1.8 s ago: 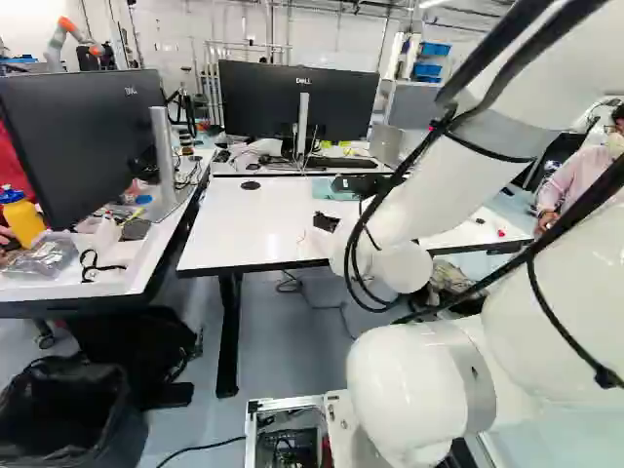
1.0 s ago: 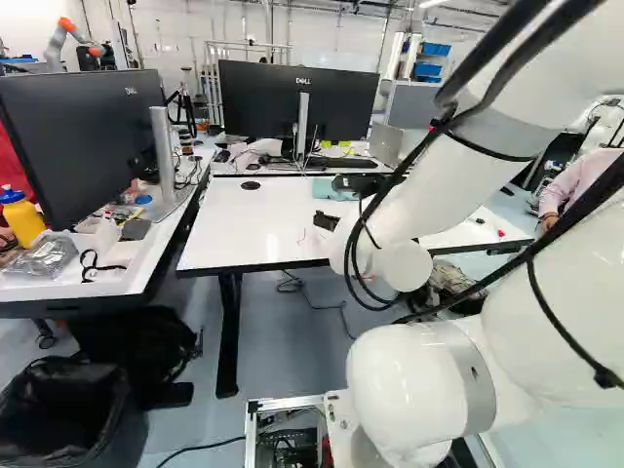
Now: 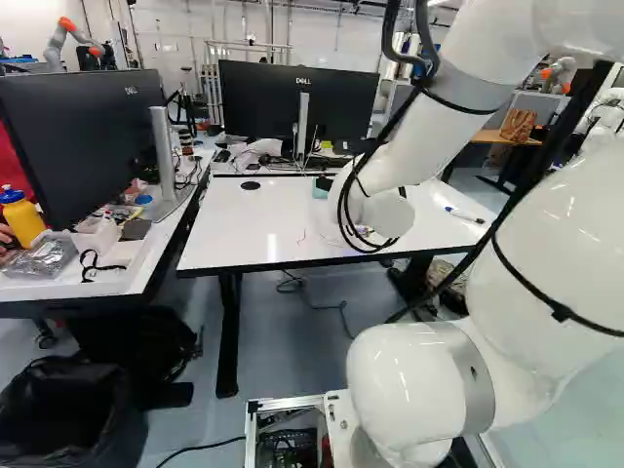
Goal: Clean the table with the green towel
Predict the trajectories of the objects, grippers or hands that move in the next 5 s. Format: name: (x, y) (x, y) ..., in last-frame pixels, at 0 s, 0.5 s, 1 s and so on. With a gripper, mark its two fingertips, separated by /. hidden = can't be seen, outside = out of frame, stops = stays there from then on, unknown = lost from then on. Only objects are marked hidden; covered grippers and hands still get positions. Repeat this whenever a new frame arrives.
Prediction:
green towel: (336, 189) (336, 189) (336, 189) (336, 189) (336, 189) (336, 189) (336, 189) (336, 188) (335, 185) (345, 182) (355, 179)
robot's right gripper: (323, 178)/(363, 179) (321, 172)/(359, 173) (322, 167)/(358, 168) (324, 162)/(358, 164) (325, 170)/(357, 171) (324, 179)/(355, 181) (322, 188)/(351, 189) (323, 190)/(349, 191) (332, 191)/(339, 191) (339, 186)/(344, 186) (351, 178)/(357, 179)

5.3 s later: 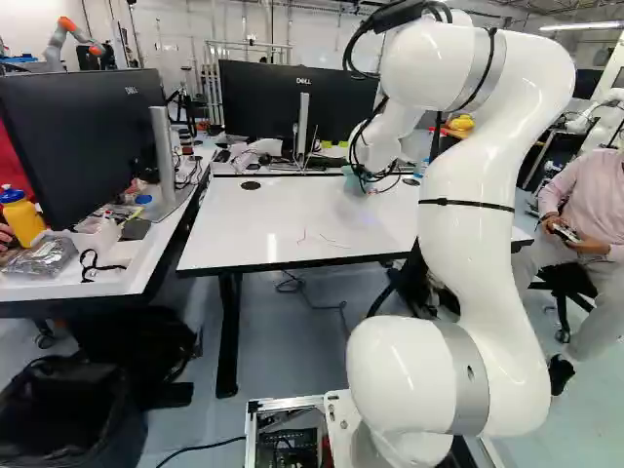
green towel: (361, 177) (372, 177) (382, 178) (385, 181) (384, 186) (384, 186) (383, 186) (387, 188) (391, 187) (390, 183) (381, 180)
robot's right gripper: (358, 176)/(364, 177) (369, 177)/(375, 178) (381, 178)/(387, 179) (382, 180)/(387, 181) (380, 186)/(386, 187) (380, 187)/(385, 188) (380, 189)/(385, 190) (384, 192)/(389, 192) (390, 190)/(396, 190) (386, 185)/(392, 186) (379, 180)/(384, 181)

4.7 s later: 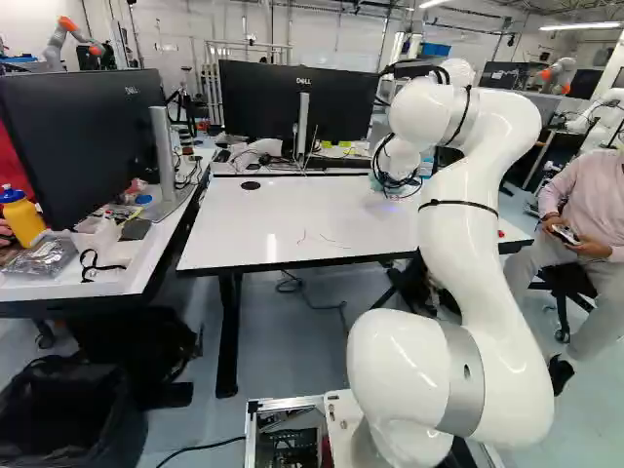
green towel: (387, 181) (377, 179) (377, 183) (377, 186) (384, 188) (388, 186) (387, 182) (378, 180) (371, 181) (367, 183) (369, 188)
robot's right gripper: (384, 183)/(390, 184) (375, 180)/(380, 180) (373, 183)/(378, 184) (375, 188)/(380, 189) (381, 191)/(387, 192) (386, 188)/(391, 189) (384, 183)/(389, 184) (376, 179)/(381, 180) (367, 181)/(372, 182) (363, 184)/(369, 185) (367, 189)/(372, 190)

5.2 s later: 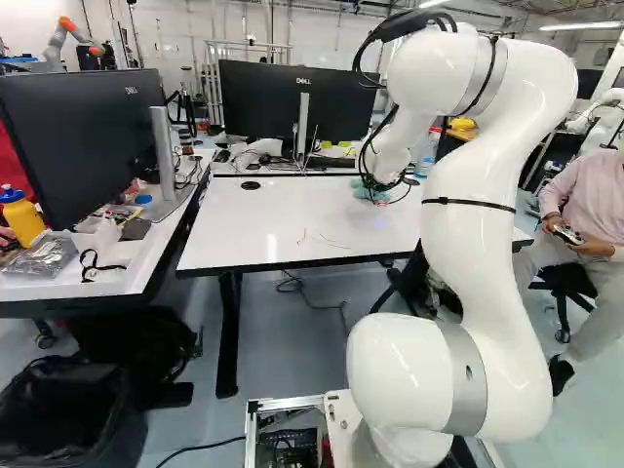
green towel: (371, 189) (371, 186) (377, 190) (381, 192) (381, 191) (378, 182) (375, 173) (370, 170) (365, 168) (362, 172) (362, 177)
robot's right gripper: (368, 191)/(373, 191) (369, 184)/(375, 185) (375, 189)/(381, 190) (380, 193)/(386, 194) (380, 193)/(386, 193) (377, 180)/(383, 181) (373, 172)/(379, 173) (368, 168)/(374, 169) (362, 165)/(368, 165) (361, 171)/(366, 172) (360, 178)/(365, 179)

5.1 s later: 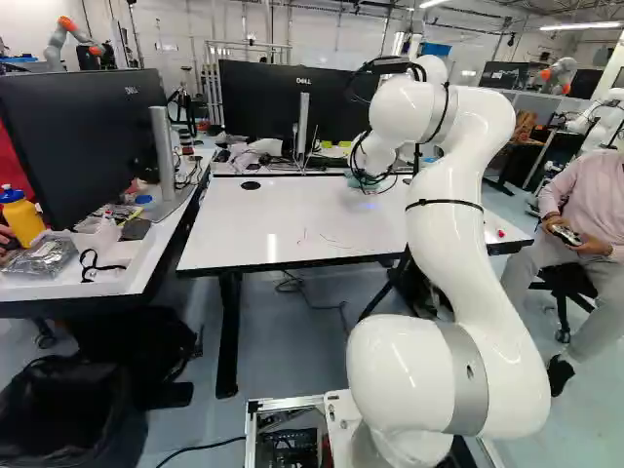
green towel: (362, 178) (362, 178) (365, 181) (374, 182) (376, 179) (371, 178) (368, 181) (373, 184) (378, 182) stops
robot's right gripper: (360, 179)/(365, 179) (360, 181)/(365, 181) (363, 183)/(369, 184) (373, 184)/(378, 185) (375, 181)/(380, 181) (368, 179)/(373, 179) (366, 182)/(371, 183) (372, 186)/(377, 187) (377, 184)/(382, 185) (375, 181)/(380, 182) (376, 177)/(381, 178)

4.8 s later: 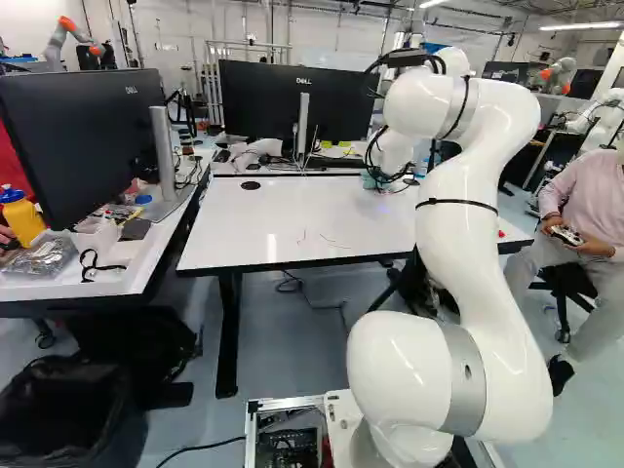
green towel: (377, 179) (377, 180) (377, 185) (380, 190) (383, 193) (380, 191) (370, 188) (359, 191) (348, 194) (335, 197) (324, 207)
robot's right gripper: (376, 179)/(381, 179) (375, 179)/(381, 179) (374, 183)/(380, 184) (378, 189)/(384, 190) (381, 193)/(387, 194) (378, 190)/(385, 191) (369, 186)/(376, 187) (359, 189)/(365, 190) (348, 192)/(355, 193) (335, 195)/(342, 195) (324, 205)/(331, 205)

